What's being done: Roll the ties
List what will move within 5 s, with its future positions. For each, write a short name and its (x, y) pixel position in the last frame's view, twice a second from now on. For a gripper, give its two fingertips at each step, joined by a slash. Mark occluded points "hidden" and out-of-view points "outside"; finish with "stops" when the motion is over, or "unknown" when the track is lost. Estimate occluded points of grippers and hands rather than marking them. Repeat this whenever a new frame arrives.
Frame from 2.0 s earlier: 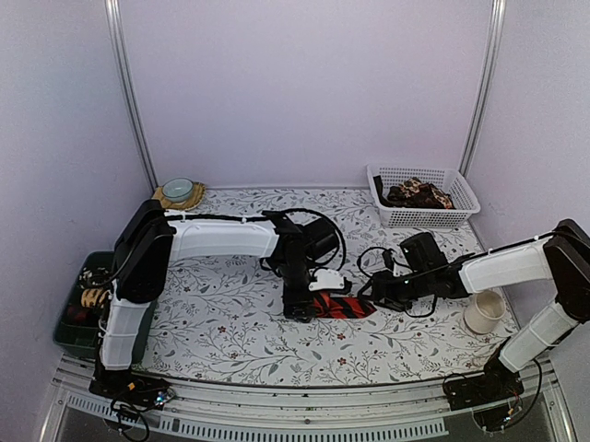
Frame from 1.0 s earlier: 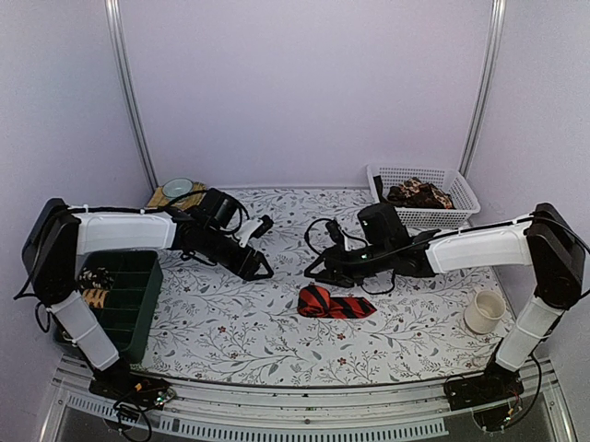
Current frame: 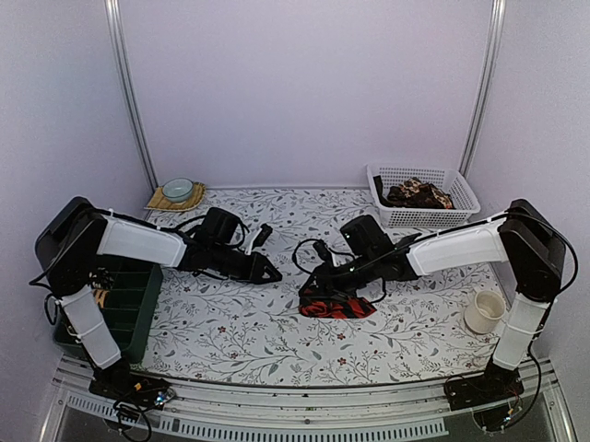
red and black striped tie: (335, 304) (337, 303) (342, 301) (346, 300) stops
robot's left gripper: (276, 278)/(281, 278) (283, 285)/(291, 285) (285, 272)/(302, 285) (304, 263)/(314, 285) (302, 291)/(313, 285) (317, 303)/(327, 291) (324, 304)/(331, 291) (326, 300)/(329, 294) (325, 298)/(327, 295) stops
robot's right gripper: (300, 295)/(311, 298) (308, 299)/(319, 303) (319, 294)/(328, 300) (326, 292)/(332, 298) (327, 291)/(334, 298) (329, 292)/(335, 298) (330, 291)/(335, 298) (331, 291)/(336, 297) (329, 284)/(337, 293) (344, 268)/(355, 275) (347, 287)/(357, 292)

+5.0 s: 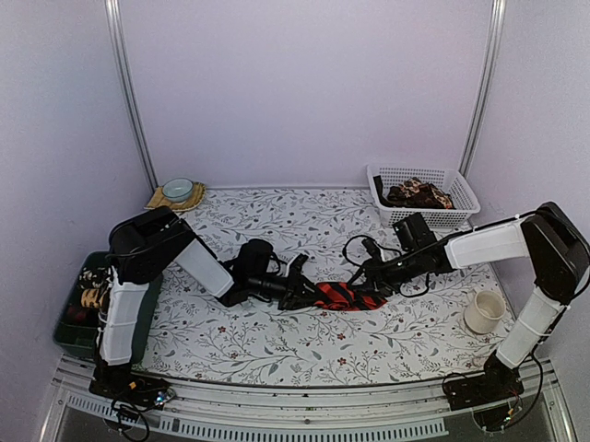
red and black striped tie: (348, 296) (348, 296) (347, 296) (346, 296) (344, 296) (340, 296) (333, 296) (330, 297) (330, 290) (324, 278) (315, 273)
robot's left gripper: (321, 300)/(324, 296) (320, 300)/(323, 296) (319, 301)/(324, 295) (319, 303)/(324, 294) (318, 301)/(326, 281) (318, 302)/(328, 282) (317, 303)/(325, 287) (315, 303)/(318, 297) (308, 297)/(313, 293) (301, 276)/(307, 275) (293, 267)/(299, 267)
robot's right gripper: (346, 287)/(356, 292) (344, 289)/(354, 294) (339, 293)/(345, 297) (336, 292)/(341, 296) (335, 291)/(340, 296) (332, 291)/(337, 295) (328, 291)/(333, 296) (326, 293)/(331, 297) (321, 285)/(335, 292) (340, 270)/(354, 274) (335, 273)/(350, 277)

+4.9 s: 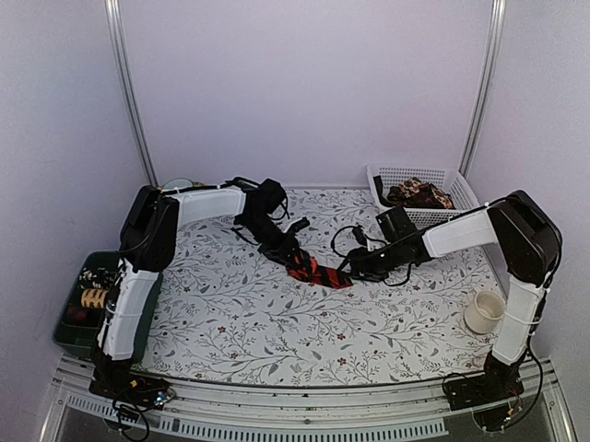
red and black striped tie: (316, 273) (310, 278) (304, 286) (303, 287) (303, 284) (303, 284) hidden hidden hidden (317, 278) (316, 275)
robot's left gripper: (294, 267)/(300, 267) (289, 272)/(294, 272) (283, 276)/(288, 278) (286, 271)/(292, 277) (286, 268)/(292, 277) (289, 266)/(295, 277) (289, 267)/(293, 276) (292, 265)/(296, 277) (298, 262)/(305, 281) (308, 253)/(321, 280) (318, 237)/(339, 270)
robot's right gripper: (337, 273)/(352, 277) (327, 275)/(337, 278) (314, 307)/(322, 307) (332, 301)/(347, 301) (347, 292)/(363, 293) (349, 291)/(365, 293) (355, 286)/(369, 290) (357, 287)/(371, 292) (357, 283)/(371, 289) (355, 282)/(369, 287) (356, 272)/(370, 279)

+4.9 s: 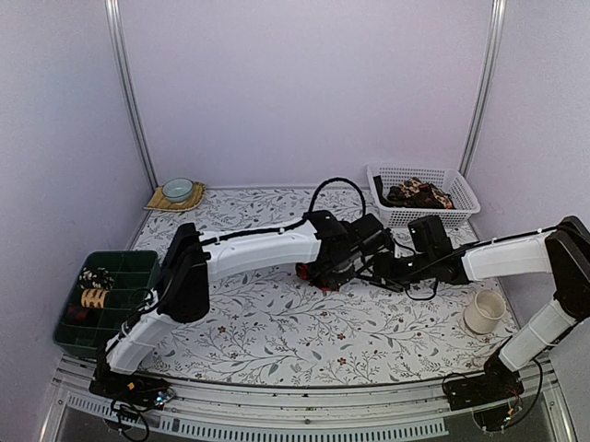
robot's left gripper: (316, 239)/(335, 273) (283, 211)/(315, 228) (271, 238)/(289, 241) (281, 253)/(294, 255) (291, 256)/(302, 258) (300, 258)/(309, 261) (280, 243)/(302, 256) (287, 246)/(289, 276) (301, 246)/(296, 279) (316, 255)/(305, 284) (316, 262)/(310, 280)
robot's right gripper: (355, 275)/(369, 282) (349, 249)/(361, 260) (319, 253)/(331, 266) (313, 257)/(325, 273) (309, 259)/(321, 274) (312, 264)/(320, 276) (318, 272)/(325, 280) (319, 272)/(326, 280) (320, 272)/(326, 279) (321, 271)/(327, 279) (319, 266)/(329, 277)

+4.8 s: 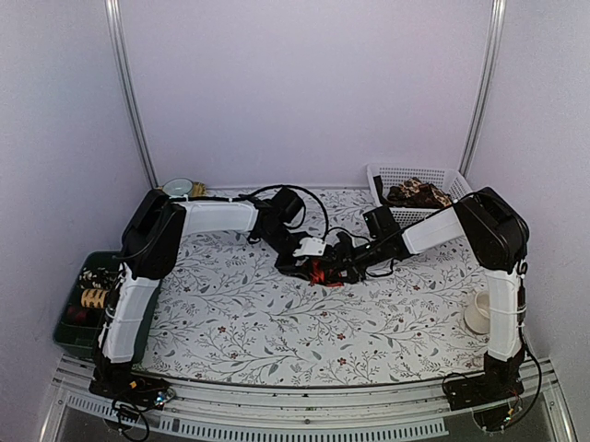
robot's left gripper: (316, 261)/(309, 280) (315, 264)/(313, 280) (313, 264)/(314, 278) (309, 265)/(313, 283) (295, 235)/(310, 263) (312, 253)/(322, 283) (320, 245)/(330, 275) (322, 255)/(328, 270) stops
robot's right gripper: (319, 267)/(328, 278) (320, 266)/(330, 276) (327, 264)/(334, 271) (332, 262)/(337, 267) (333, 260)/(340, 267) (333, 259)/(340, 266) (332, 259)/(339, 266) (332, 258)/(339, 265) (332, 257)/(341, 267) (334, 258)/(339, 263) (335, 258)/(338, 261)

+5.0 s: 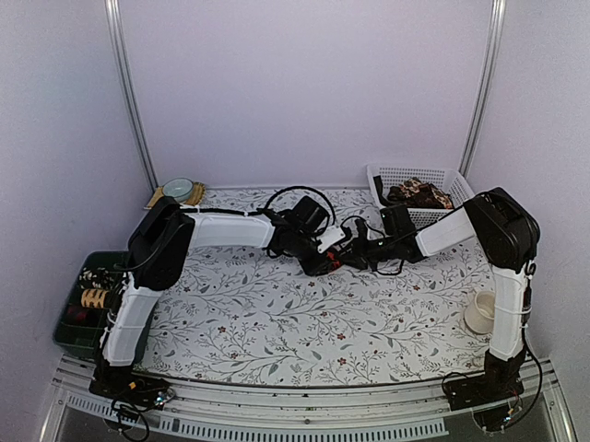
red and black striped tie: (325, 261) (320, 251) (315, 249) (312, 249) stops
green compartment tray: (109, 303) (109, 303) (109, 303) (109, 303) (109, 303) (109, 303) (109, 303) (117, 301) (164, 289) (194, 274) (168, 274)
robot's left gripper: (318, 254)/(326, 267) (310, 247)/(320, 260) (296, 237)/(316, 261) (291, 218)/(315, 242) (175, 213)/(212, 217) (134, 257)/(169, 254) (154, 263)/(169, 262) (170, 266)/(172, 266) (230, 272)/(231, 273) (251, 277)/(255, 285) (200, 272)/(219, 302)
robot's right gripper: (335, 258)/(338, 261) (336, 261)/(340, 265) (337, 262)/(344, 269) (341, 253)/(350, 262) (342, 245)/(352, 254) (343, 241)/(352, 250) (343, 243)/(353, 252) (343, 243)/(352, 252) (344, 244)/(353, 252) (345, 243)/(354, 252) (343, 233)/(353, 241)

